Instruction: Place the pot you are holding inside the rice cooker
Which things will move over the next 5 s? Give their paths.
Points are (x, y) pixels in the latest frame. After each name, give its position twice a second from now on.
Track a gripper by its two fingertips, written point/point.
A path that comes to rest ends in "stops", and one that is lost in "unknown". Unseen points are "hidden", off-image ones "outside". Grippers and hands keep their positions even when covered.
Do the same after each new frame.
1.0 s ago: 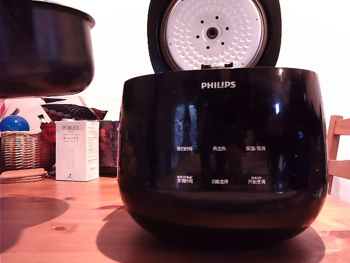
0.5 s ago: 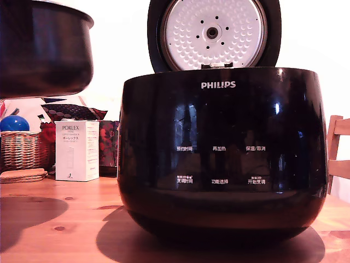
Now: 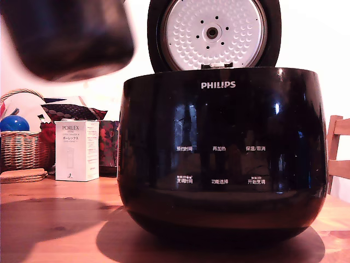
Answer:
dark metal inner pot: (65, 30) (135, 11) (166, 18) (197, 26) (204, 39) (206, 53) (209, 66) (210, 67) (215, 109) stops
black robot gripper: (44, 16)/(47, 12) outside outside outside outside outside (213, 70)/(211, 61) (212, 70)/(210, 62) (209, 64)/(213, 60) (204, 64)/(209, 60) (145, 55)/(150, 51)

